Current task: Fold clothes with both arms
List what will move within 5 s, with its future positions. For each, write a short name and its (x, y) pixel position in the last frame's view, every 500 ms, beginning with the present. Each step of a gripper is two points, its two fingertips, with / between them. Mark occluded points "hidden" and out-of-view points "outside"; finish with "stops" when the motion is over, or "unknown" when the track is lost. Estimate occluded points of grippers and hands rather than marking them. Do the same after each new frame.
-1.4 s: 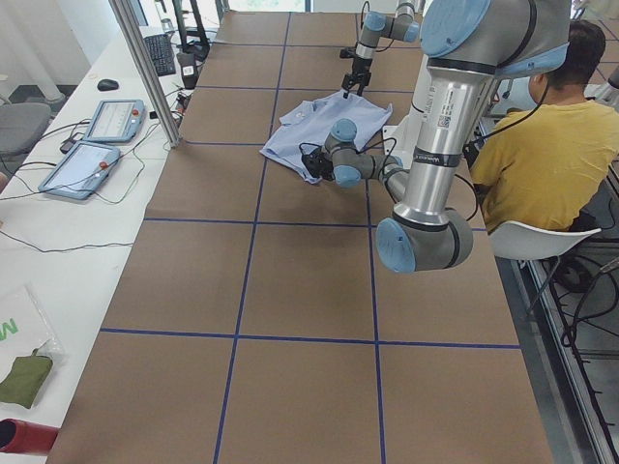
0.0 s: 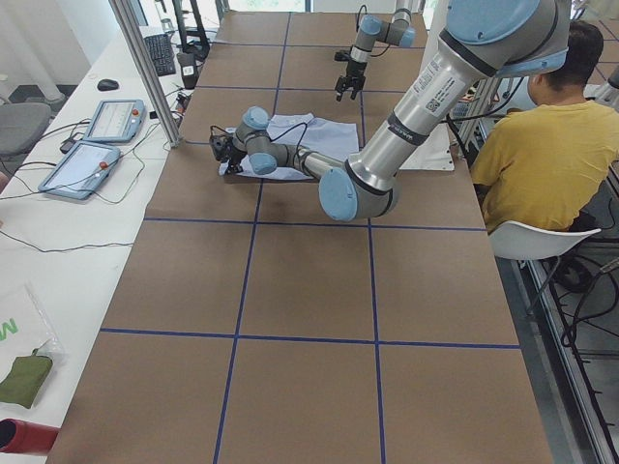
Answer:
robot's left gripper: (227, 171)/(225, 165) (235, 174)/(231, 160) (237, 175)/(232, 161) (236, 175)/(232, 161) (237, 175)/(232, 161) (237, 175)/(232, 161) (236, 175)/(232, 161) (237, 175)/(232, 161) (237, 175)/(232, 161) (247, 171)/(242, 157) (259, 168)/(253, 154)
robot's right gripper: (339, 101)/(352, 100) (340, 113)/(353, 112) (339, 124)/(350, 122) (340, 124)/(351, 123) (345, 124)/(358, 123) (346, 126)/(358, 124) (346, 127)/(356, 126) (348, 128)/(351, 128) (348, 126)/(348, 126) (349, 120)/(350, 120) (355, 121)/(355, 121)

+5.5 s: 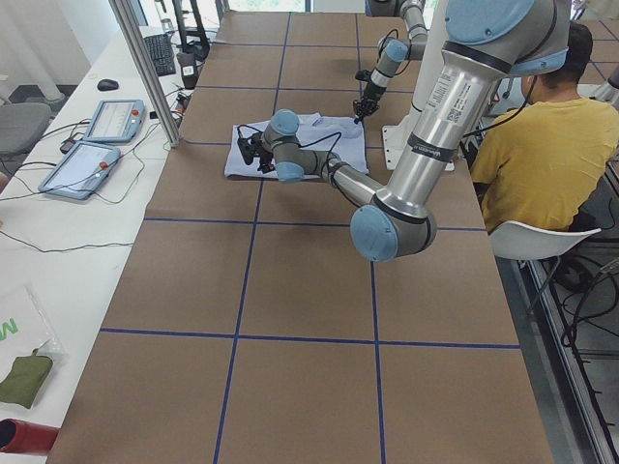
robot's left gripper: (259, 169)/(254, 155) (259, 170)/(254, 156) (260, 171)/(254, 157) (260, 171)/(254, 157) (262, 171)/(256, 157) (296, 162)/(289, 149) (338, 166)/(330, 154) (362, 173)/(353, 162) (368, 172)/(361, 164) (365, 165)/(365, 165) (369, 138)/(369, 138)
robot's right gripper: (356, 123)/(357, 123) (354, 124)/(359, 125) (354, 127)/(362, 128) (355, 129)/(361, 129) (356, 128)/(356, 128) (355, 126)/(355, 126) (355, 124)/(355, 124) (355, 124)/(356, 124) (356, 124)/(356, 124) (357, 124)/(357, 124) (362, 103)/(362, 103)

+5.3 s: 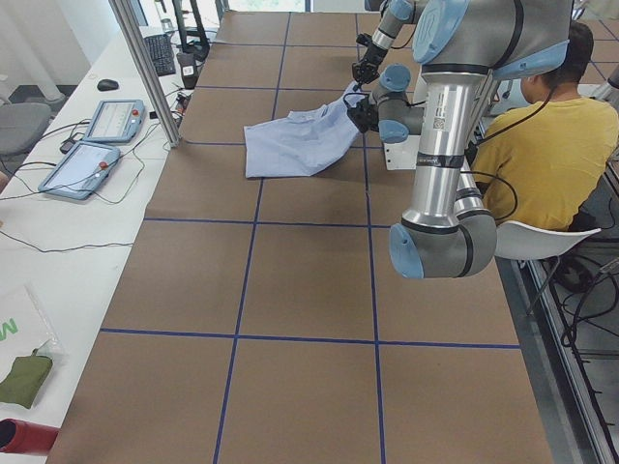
light blue shirt: (304, 139) (297, 142) (290, 145) (282, 145) (273, 144) (268, 145) stops
robot's left gripper: (363, 126)/(363, 126) (328, 125)/(328, 125) (297, 136)/(297, 136) (275, 140)/(274, 140) (255, 153)/(255, 152) (249, 161)/(249, 160) (236, 173)/(233, 167) (228, 175)/(222, 163) (237, 196)/(236, 180) (226, 239)/(234, 223) (214, 280)/(229, 263)
robot's right gripper: (355, 92)/(355, 92) (321, 89)/(321, 89) (291, 96)/(292, 96) (267, 108)/(267, 108) (248, 115)/(249, 115) (240, 124)/(241, 124) (222, 117)/(238, 120) (216, 106)/(235, 108) (230, 78)/(244, 75) (248, 49)/(253, 41) (269, 28)/(270, 21)

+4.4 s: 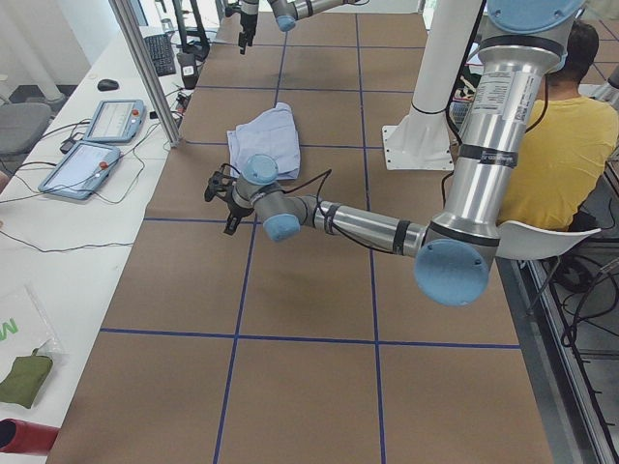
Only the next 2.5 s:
robot's left gripper: (227, 234)/(235, 217) (216, 276)/(230, 258) (213, 293)/(235, 267) (226, 305)/(247, 277) (226, 309)/(243, 279) (227, 304)/(240, 273)
robot's right gripper: (245, 53)/(251, 45) (266, 31)/(268, 23) (280, 23)/(280, 16) (291, 16)/(290, 9) (293, 7)/outside (298, 13)/(297, 4)

